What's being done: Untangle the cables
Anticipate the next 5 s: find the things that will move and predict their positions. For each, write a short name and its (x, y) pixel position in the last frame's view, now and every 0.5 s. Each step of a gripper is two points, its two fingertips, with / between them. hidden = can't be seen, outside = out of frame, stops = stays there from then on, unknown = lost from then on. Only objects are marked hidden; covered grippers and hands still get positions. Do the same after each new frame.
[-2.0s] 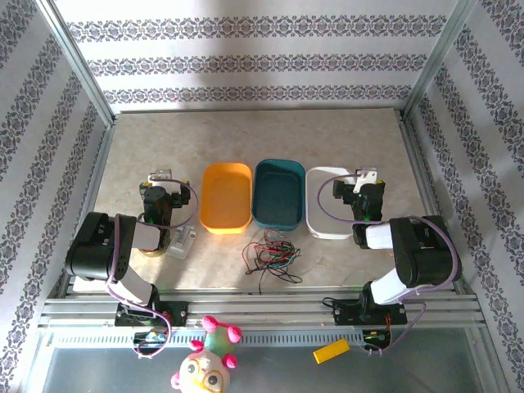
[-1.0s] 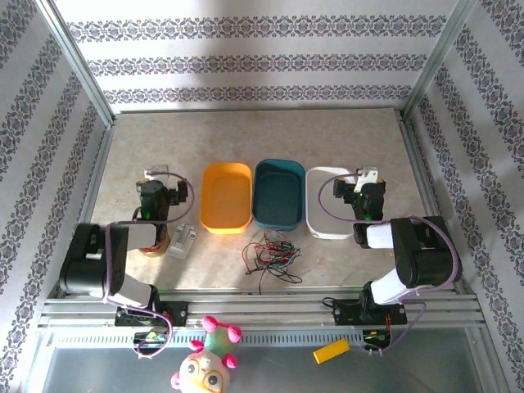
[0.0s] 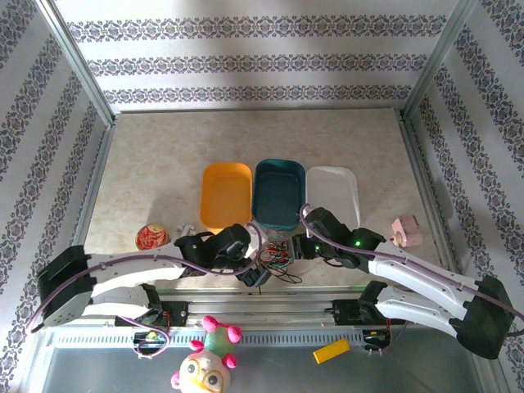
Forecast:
teal plastic bin: (278, 194) (278, 194) (278, 194) (278, 193) (278, 191) (278, 188) (278, 186) stops
short green cable: (278, 256) (279, 255) (281, 253) (287, 245) (293, 238) (294, 238) (294, 238) (299, 235) (306, 230) (309, 226) (300, 234)
long green cable: (277, 255) (277, 253) (278, 252) (283, 244) (286, 239) (286, 238) (286, 238) (286, 236) (286, 234) (285, 232) (287, 239)
red cable: (267, 252) (268, 251) (269, 251) (275, 245) (280, 241) (280, 240) (279, 239) (278, 237) (275, 233) (271, 230) (274, 235)
black cable: (273, 265) (274, 264) (274, 263) (276, 259) (276, 256) (274, 254) (273, 253) (267, 252) (259, 251) (251, 250) (256, 247)
robot's left gripper: (250, 249)/(268, 271) (257, 250)/(273, 272) (263, 249)/(275, 264) (270, 248)/(270, 248) (254, 238)/(254, 238) (253, 225)/(271, 246) (272, 236)/(285, 257) (284, 236)/(284, 236) (265, 234)/(266, 235) (234, 230)/(235, 231) (249, 224)/(265, 238)
robot's right gripper: (289, 245)/(303, 242) (291, 254)/(300, 253) (289, 254)/(290, 254) (301, 229)/(301, 229) (317, 216)/(317, 216) (305, 229)/(305, 230) (306, 225)/(306, 225) (308, 229)/(308, 229) (337, 218)/(337, 219) (339, 217)/(339, 217) (322, 227)/(322, 227)

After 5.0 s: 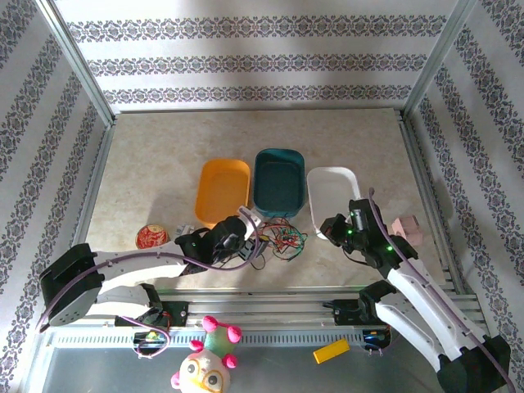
short green cable: (300, 234) (300, 235) (305, 231) (309, 225) (313, 219) (309, 216) (297, 216) (291, 209) (287, 197) (286, 201) (288, 202)
red cable: (274, 235) (276, 237) (272, 231) (269, 231) (266, 232) (264, 234) (264, 239) stops
black cable: (256, 247) (260, 248) (258, 246) (252, 242) (247, 239) stops
robot's left gripper: (249, 224)/(264, 238) (275, 232)/(288, 253) (276, 236)/(277, 237) (241, 229)/(243, 230) (228, 225)/(229, 226) (237, 217)/(254, 229) (260, 216)/(274, 230) (266, 214)/(266, 214) (267, 206)/(267, 206) (270, 210)/(270, 210) (268, 210)/(274, 215)
robot's right gripper: (322, 227)/(322, 227) (322, 226)/(322, 226) (330, 222)/(330, 222) (354, 217)/(354, 217) (358, 213)/(359, 213) (337, 204)/(337, 204) (317, 204)/(317, 204) (312, 202)/(315, 204) (292, 212)/(305, 217) (275, 200)/(287, 202) (284, 191)/(284, 191)

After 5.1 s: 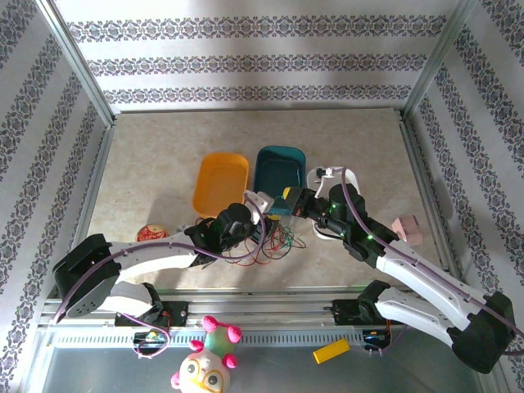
short green cable: (288, 202) (288, 206) (288, 209) (285, 208) (289, 197) (319, 193) (341, 196) (335, 209) (334, 210) (333, 204) (332, 198)
robot's left gripper: (265, 209)/(276, 217) (265, 221)/(276, 232) (262, 231)/(273, 242) (262, 236)/(270, 244) (256, 235)/(263, 241) (262, 232)/(264, 234) (257, 225)/(260, 227) (255, 226)/(258, 227) (253, 225)/(256, 227) (250, 223)/(256, 226) (248, 220)/(255, 225)
robot's right gripper: (285, 191)/(285, 191) (290, 198)/(290, 198) (291, 199)/(291, 199) (283, 198)/(283, 198) (296, 188)/(296, 188) (308, 194)/(309, 194) (347, 184)/(347, 184) (332, 204)/(332, 204) (326, 198)/(326, 198) (327, 175)/(327, 175) (329, 172)/(330, 172)

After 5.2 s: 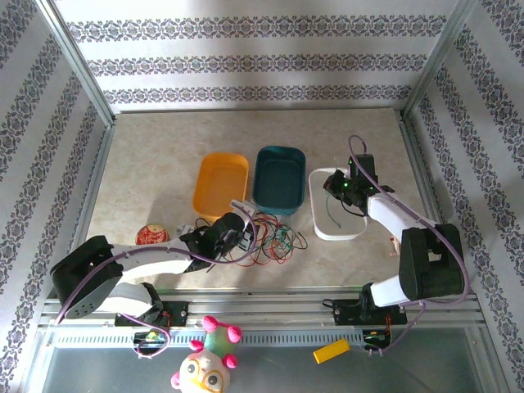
long green cable: (283, 238) (283, 238) (283, 238) (283, 238) (283, 238) (283, 237) (284, 235) (287, 225) (291, 215) stops
robot's left gripper: (248, 219)/(255, 224) (248, 218)/(256, 223) (249, 217)/(257, 222) (249, 218)/(257, 223) (248, 220)/(256, 225) (248, 221)/(256, 226) (248, 221)/(256, 226) (249, 223)/(257, 228) (250, 226)/(258, 231) (250, 228)/(261, 236) (282, 238)/(293, 253)
robot's right gripper: (327, 184)/(327, 184) (328, 176)/(345, 189) (302, 207)/(318, 212) (279, 230)/(292, 230) (272, 234)/(283, 234) (271, 231)/(281, 230) (274, 238)/(282, 237) (278, 236)/(279, 236) (283, 216)/(283, 216) (304, 200)/(304, 200) (300, 202)/(300, 202)

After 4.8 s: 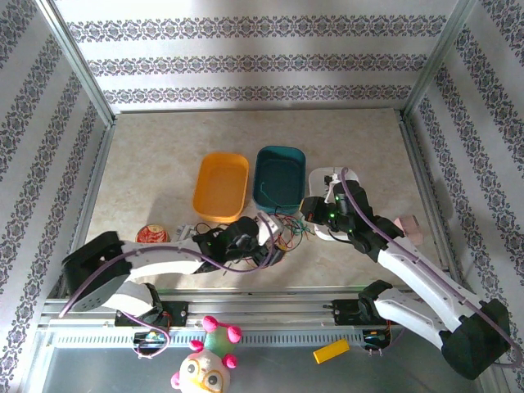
orange plastic bin: (221, 187) (221, 187) (212, 181) stops
long green cable: (293, 213) (294, 210) (299, 204) (306, 206) (304, 214) (300, 222) (300, 222) (300, 223) stops
red cable: (271, 236) (266, 230) (247, 221) (246, 222) (246, 224) (247, 227) stops
black cable: (247, 237) (244, 235) (231, 228) stops
robot's left gripper: (271, 234)/(283, 249) (286, 238)/(286, 238) (251, 225)/(252, 225) (244, 224)/(244, 224) (249, 226)/(264, 234) (283, 234)/(293, 247) (289, 244)/(289, 245) (284, 225)/(284, 225) (241, 206)/(241, 206) (238, 225)/(251, 232) (278, 225)/(289, 242)
robot's right gripper: (301, 204)/(301, 204) (303, 200)/(303, 200) (326, 196)/(326, 196) (340, 192)/(340, 193) (321, 205)/(321, 205) (318, 206)/(318, 206) (320, 203)/(320, 204) (319, 211)/(319, 211) (322, 213)/(322, 214) (323, 214)/(323, 214) (317, 211)/(317, 212)

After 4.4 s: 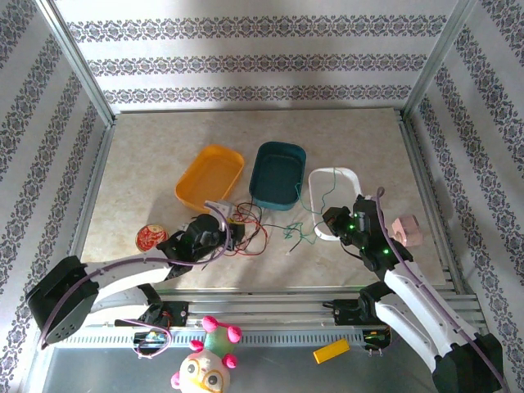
long green cable: (303, 222) (303, 220) (304, 219) (311, 217) (320, 215) (337, 215) (336, 213) (333, 206) (331, 210) (330, 215) (328, 217)
red cable: (244, 232) (243, 229) (242, 226) (238, 224) (232, 222) (229, 222) stops
robot's left gripper: (235, 221)/(243, 224) (272, 224)/(284, 239) (281, 232)/(285, 238) (281, 228)/(281, 228) (266, 227)/(266, 227) (261, 226)/(261, 227) (257, 227)/(260, 229) (257, 214)/(271, 223) (257, 212)/(272, 222) (258, 216)/(273, 227) (260, 217)/(276, 227)
robot's right gripper: (324, 213)/(324, 214) (317, 211)/(317, 211) (317, 211)/(317, 211) (328, 209)/(328, 209) (341, 208)/(341, 208) (358, 206)/(358, 207) (353, 201)/(354, 201) (351, 191)/(351, 191) (355, 190)/(355, 190) (352, 189)/(364, 200) (334, 225)/(346, 234)

